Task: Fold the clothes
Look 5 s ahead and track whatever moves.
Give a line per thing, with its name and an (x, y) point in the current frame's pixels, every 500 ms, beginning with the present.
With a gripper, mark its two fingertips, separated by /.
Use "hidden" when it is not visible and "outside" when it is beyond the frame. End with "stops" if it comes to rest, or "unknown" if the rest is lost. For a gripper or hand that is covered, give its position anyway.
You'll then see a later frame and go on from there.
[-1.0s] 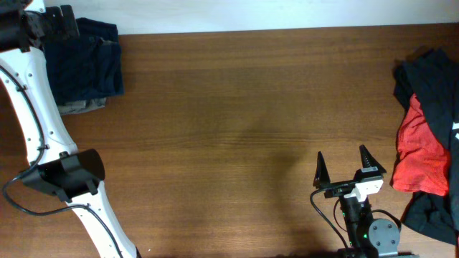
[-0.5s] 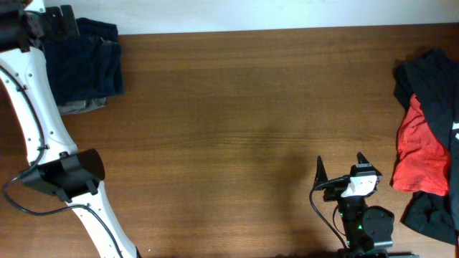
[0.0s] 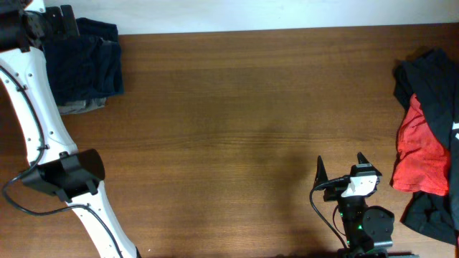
robot's left gripper: (28, 29)/(71, 23) (28, 29)/(71, 23) (29, 30)/(71, 24) (37, 49)/(83, 44) (87, 78)/(129, 77) (112, 136)/(153, 140) (113, 157)/(152, 156) (109, 161)/(149, 159) (114, 166)/(153, 163) stops

